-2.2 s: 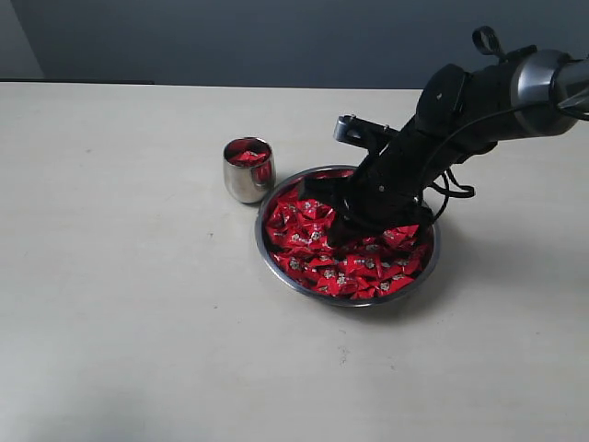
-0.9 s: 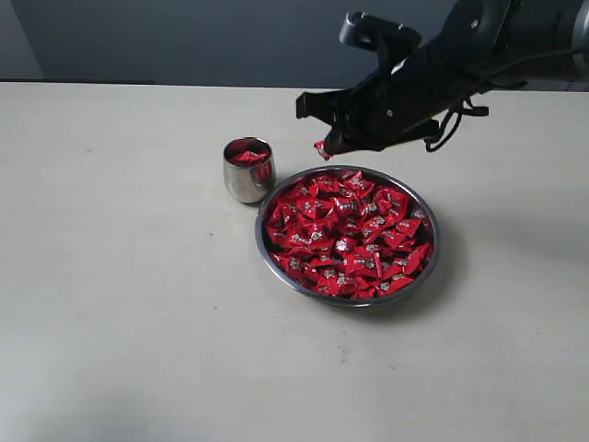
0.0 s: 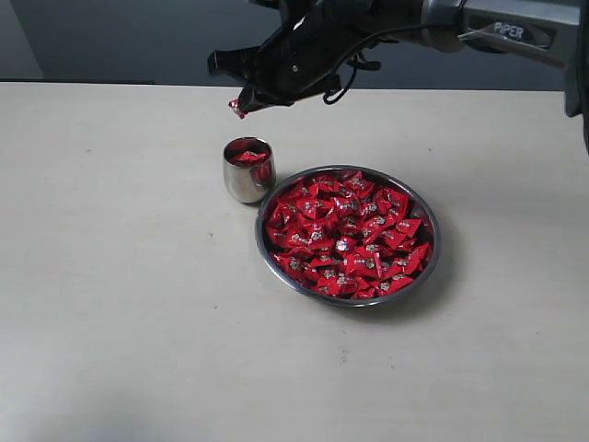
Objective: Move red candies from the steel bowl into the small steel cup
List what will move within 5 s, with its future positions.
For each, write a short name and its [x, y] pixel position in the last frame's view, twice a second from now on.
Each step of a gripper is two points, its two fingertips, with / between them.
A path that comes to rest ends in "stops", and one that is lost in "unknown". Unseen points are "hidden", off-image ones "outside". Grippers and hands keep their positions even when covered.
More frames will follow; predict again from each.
red wrapped candy: [238, 109] [242, 132] [246, 144] [250, 156] stops
robot's right gripper: [239, 104]/[239, 104] [239, 128]/[240, 128] [240, 131]/[240, 132] [230, 131]/[250, 133] [229, 131]/[253, 133] [297, 82]/[297, 82] [394, 186]/[394, 186] [371, 241]/[385, 240] [356, 244]/[385, 245] [353, 258]/[381, 260] [341, 257]/[369, 259]

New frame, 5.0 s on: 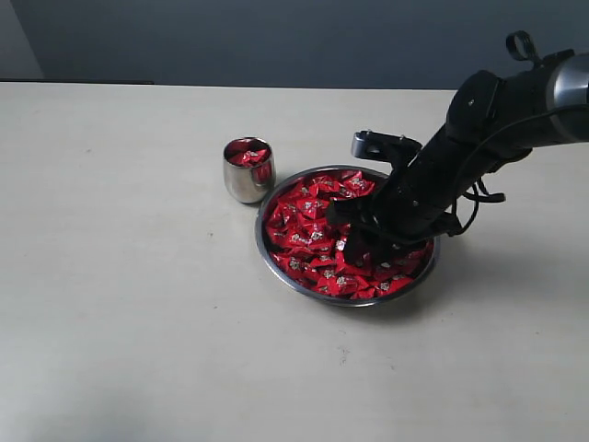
robot's right gripper: [340, 257]/[368, 259] [339, 254]/[364, 257] [334, 254]/[368, 256] [335, 258]/[368, 260] [325, 268]/[359, 269] [330, 256]/[343, 257] [330, 256]/[343, 256] [324, 229]/[337, 228] [344, 236]/[359, 233] [321, 250]/[352, 251] [319, 254]/[349, 254]

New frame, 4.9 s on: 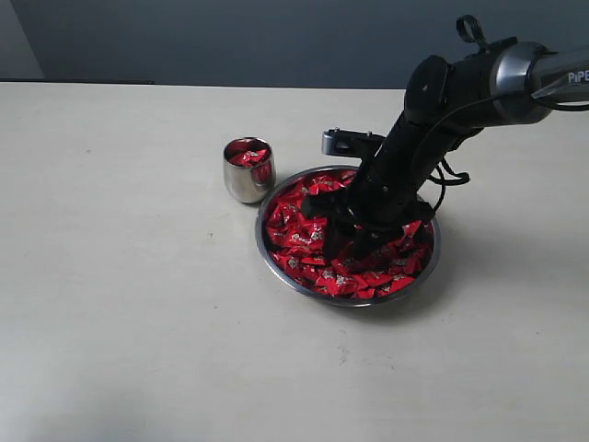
red wrapped candy: [344, 250] [341, 245] hidden hidden [333, 209] [290, 174] [247, 139] [245, 152] stops
robot's right gripper: [320, 256]/[350, 257] [317, 243]/[347, 244] [324, 244]/[339, 245] [327, 233]/[343, 234] [329, 203]/[345, 202] [291, 117]/[306, 117] [227, 127]/[242, 126] [226, 148]/[240, 147] [221, 148]/[244, 146] [225, 149]/[247, 147] [222, 134]/[246, 131]

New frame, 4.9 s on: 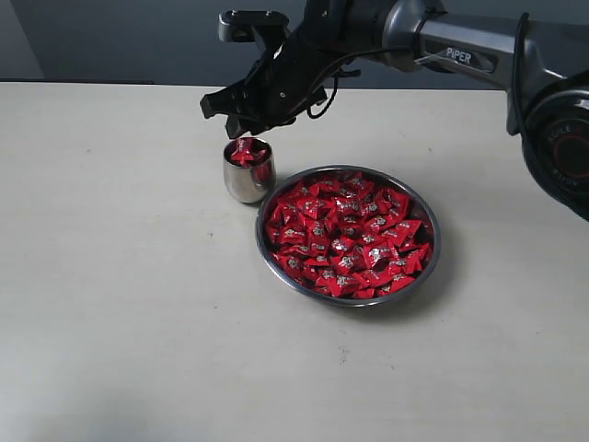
robot's right gripper: [223, 136]/[246, 133] [222, 132]/[246, 130] [242, 94]/[242, 94] [348, 90]/[349, 90] [402, 154]/[403, 154] [350, 214]/[370, 197] [337, 243]/[352, 223] [335, 229]/[350, 208] [336, 228]/[347, 212] [340, 232]/[350, 217] [344, 238]/[353, 223]

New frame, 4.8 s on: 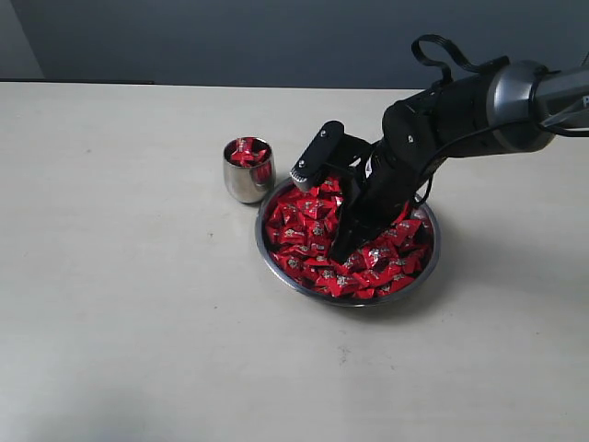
robot's right gripper: [343, 237]/[353, 222] [346, 241]/[356, 226] [345, 242]/[354, 226] [344, 246]/[353, 231] [347, 240]/[350, 235] [346, 229]/[346, 229] [355, 239]/[355, 239] [357, 229]/[362, 221] [336, 236]/[356, 219] [335, 237]/[359, 227] [335, 244]/[357, 235]

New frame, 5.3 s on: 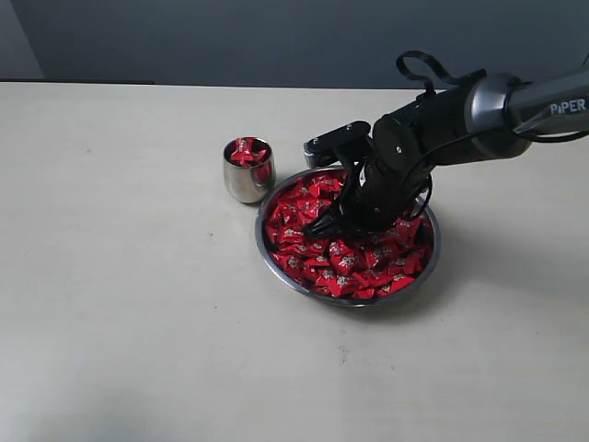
red wrapped candy: hidden [357, 227] [347, 203] [329, 136] [272, 127] [254, 136] [255, 152] [255, 154] [258, 151] stops
robot's right gripper: [343, 239]/[352, 235] [350, 226]/[355, 224] [351, 199]/[352, 198] [323, 133]/[324, 133] [269, 94]/[269, 94] [247, 139]/[248, 139] [249, 154]/[249, 154] [248, 153]/[249, 153] [235, 145]/[258, 139] [250, 81]/[255, 80] [383, 78]/[383, 77]

